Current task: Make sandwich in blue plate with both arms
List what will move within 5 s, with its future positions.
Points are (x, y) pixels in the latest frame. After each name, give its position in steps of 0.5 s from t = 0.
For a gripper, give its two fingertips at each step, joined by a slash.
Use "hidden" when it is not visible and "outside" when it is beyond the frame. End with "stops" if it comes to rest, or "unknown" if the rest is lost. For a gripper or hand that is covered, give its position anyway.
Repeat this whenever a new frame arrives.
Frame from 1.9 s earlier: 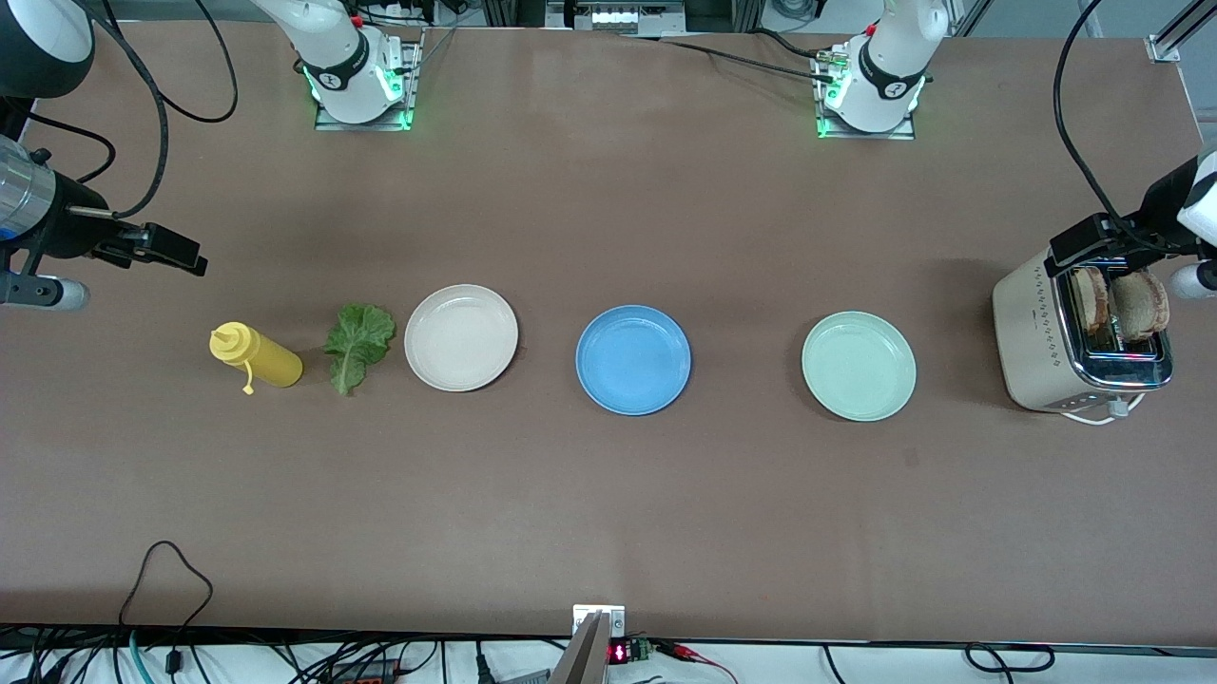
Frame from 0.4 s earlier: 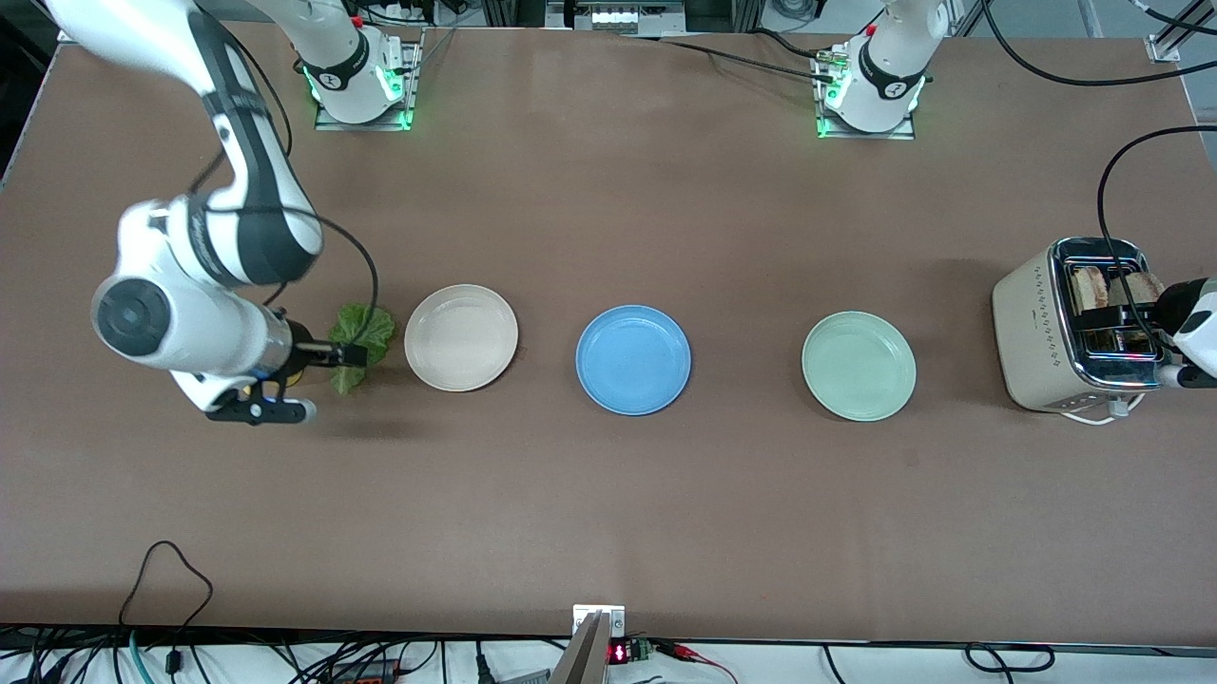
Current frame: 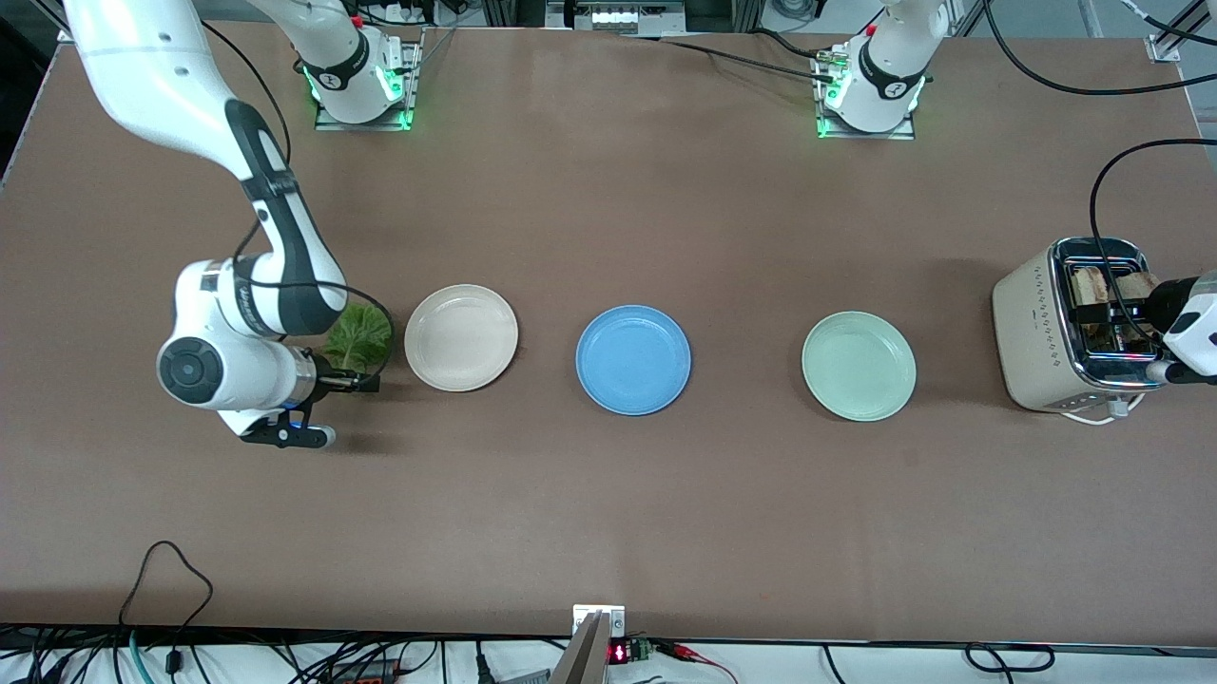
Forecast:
green lettuce leaf: (358, 344) (358, 344) (358, 344) (358, 344) (361, 346) (379, 344) (436, 338) (456, 336) (477, 341) (569, 352) (608, 358)
slice of bread: (1090, 300) (1091, 299) (1097, 283) (956, 275) (792, 294) (663, 330) (624, 343) (619, 350) (634, 359) stops
robot's left gripper: (1072, 317)/(1119, 314) (1082, 307)/(1093, 306) (1121, 269)/(1127, 269) (1018, 248)/(1024, 250) (775, 285)/(780, 286) (665, 329)/(669, 330) (624, 334)/(628, 335) (622, 346)/(633, 346) (666, 380)/(704, 377) (752, 369)/(803, 371) (925, 384)/(990, 387)
robot's right gripper: (317, 379)/(368, 383) (326, 380)/(374, 386) (323, 373)/(368, 377) (339, 374)/(346, 375) (339, 384)/(341, 384) (350, 384)/(352, 384) (398, 374)/(400, 376) (420, 369)/(422, 371) (437, 372)/(439, 373) (527, 375)/(528, 377) (597, 376)/(599, 381)

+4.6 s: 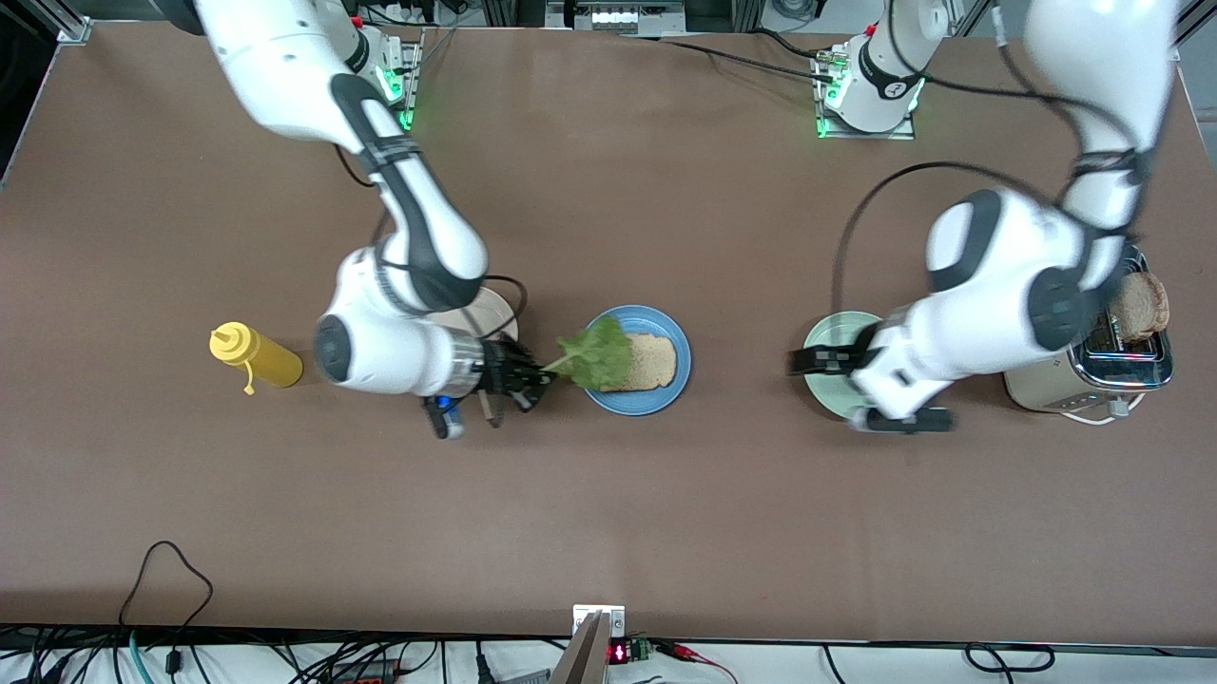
green lettuce leaf: (595, 355) (612, 358) (630, 362) stops
robot's left gripper: (795, 368)/(849, 371) (961, 385)/(1030, 386) (1044, 310)/(1125, 306) (1034, 266)/(1111, 263) (1032, 252)/(1109, 249) (1041, 252)/(1118, 249) (1039, 253)/(1115, 249) (1030, 245)/(1107, 242) (1043, 235)/(1121, 231) (1054, 232)/(1133, 226) (1054, 231)/(1133, 226)
robot's right gripper: (551, 376)/(552, 378) (599, 373)/(605, 385) (575, 366)/(593, 409) (491, 365)/(514, 413) (393, 353)/(430, 392) (246, 319)/(293, 330) (160, 296)/(204, 271) (118, 312)/(158, 270) (144, 334)/(175, 289) (172, 346)/(199, 301) (204, 362)/(228, 317)

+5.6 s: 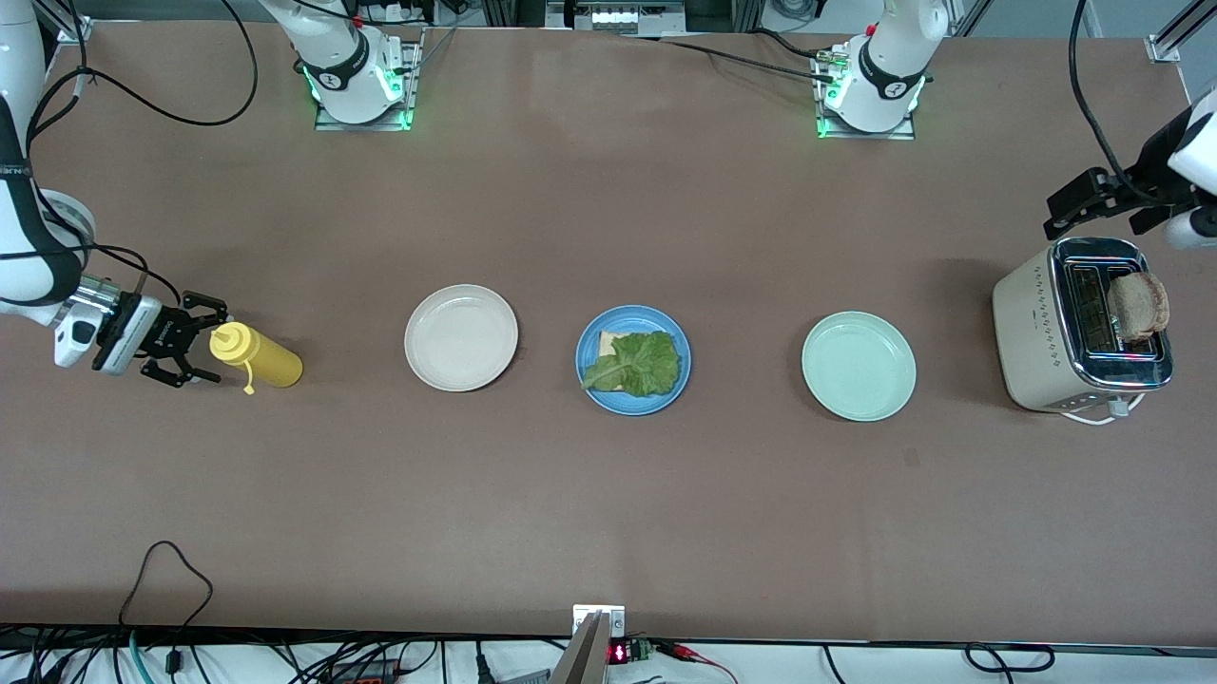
yellow mustard squeeze bottle: (257, 355) (257, 355) (260, 359) (263, 362) (266, 368) (266, 372) (264, 377) (303, 363) (407, 347) (467, 341) (527, 335)
robot's left gripper: (1049, 233)/(1129, 229) (1039, 253)/(1114, 249) stops
robot's right gripper: (220, 377)/(245, 332) (233, 380)/(258, 336) (243, 388)/(268, 343) (253, 391)/(278, 346) (266, 392)/(288, 353) (271, 390)/(288, 359) (264, 396)/(284, 364) (295, 382)/(320, 349) (381, 362)/(407, 331) (469, 338)/(491, 309) (514, 346)/(532, 320)

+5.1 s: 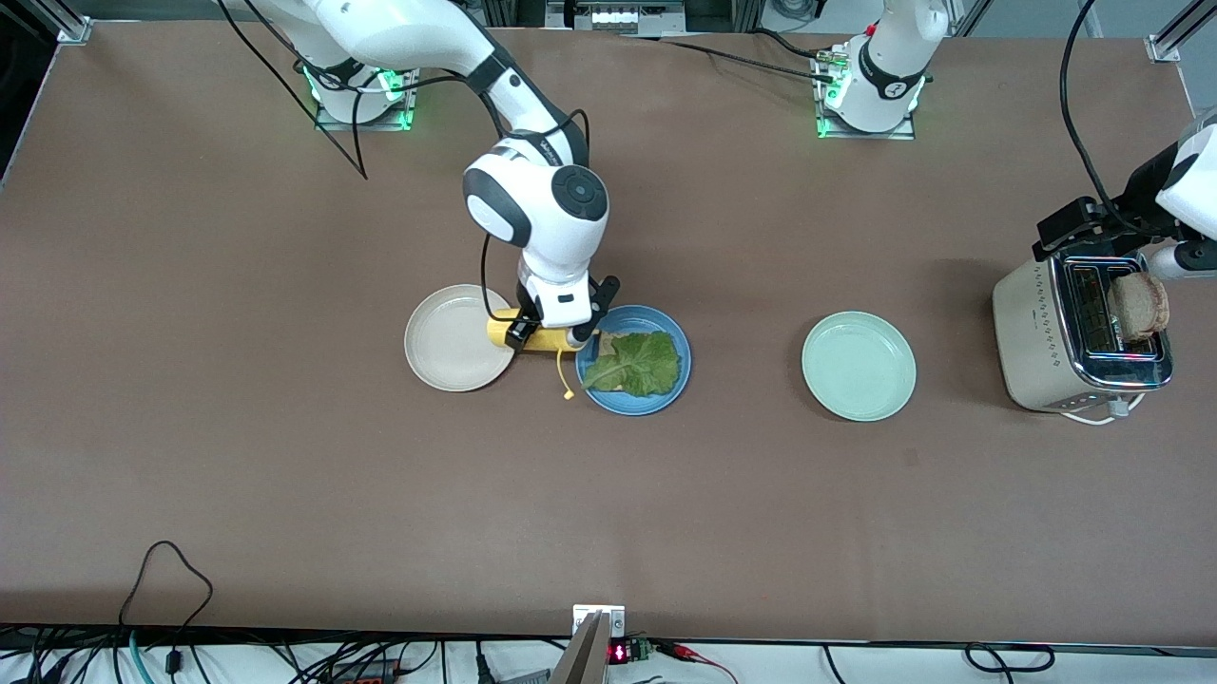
slice of bread: (1137, 304) (1137, 304) (1137, 304) (1137, 304) (1137, 304) (1142, 302) (1159, 296) (1171, 290) (1015, 293) (805, 324) (669, 342)
yellow mustard squeeze bottle: (536, 334) (464, 340) (391, 346) (312, 349) (246, 346) (242, 345) (244, 347) (245, 350) (234, 351) stops
robot's left gripper: (1038, 254)/(1111, 251) (1036, 254)/(1110, 251) (1040, 261)/(1112, 257) (1127, 317)/(1195, 320) (1127, 326)/(1189, 336) (1125, 319)/(1170, 326) (1139, 310)/(1147, 311) (1212, 281)/outside (1021, 293)/(1028, 297) (803, 337)/(809, 340) (661, 335)/(667, 338)
robot's right gripper: (516, 347)/(534, 321) (509, 354)/(529, 328) (419, 365)/(448, 336) (293, 370)/(319, 333) (239, 367)/(257, 330) (255, 367)/(267, 332) (267, 364)/(277, 330) (256, 369)/(267, 338) (241, 370)/(253, 341) (228, 380)/(248, 332) (224, 377)/(245, 330)

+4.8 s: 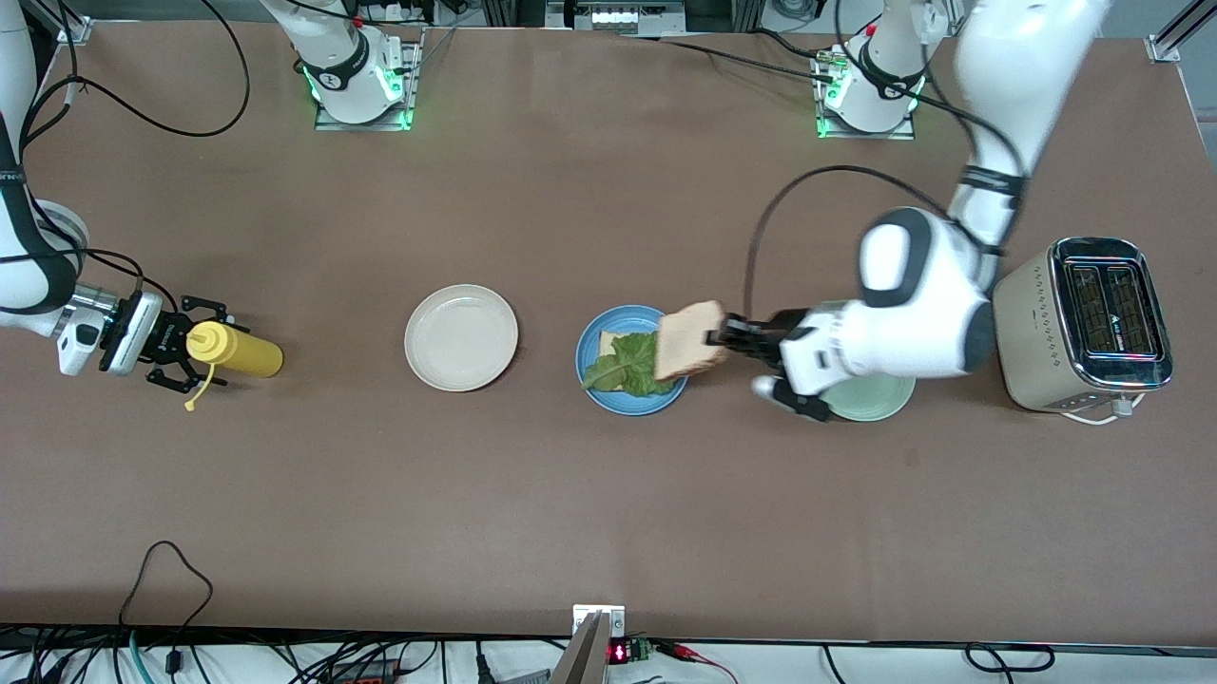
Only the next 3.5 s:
slice of bread: (690, 340) (643, 344) stops
robot's left gripper: (707, 338)/(713, 341) (638, 338)/(643, 339) (643, 346)/(646, 347) (651, 360)/(674, 365) (652, 365)/(689, 376) (738, 360)/(784, 376) (919, 383)/(981, 394) (1015, 284)/(1087, 286)
robot's right gripper: (226, 381)/(246, 333) (216, 371)/(237, 325) (172, 362)/(197, 316) (65, 351)/(103, 303) (25, 328)/(81, 282) (62, 257)/(137, 234) (54, 235)/(132, 224) (55, 234)/(132, 229)

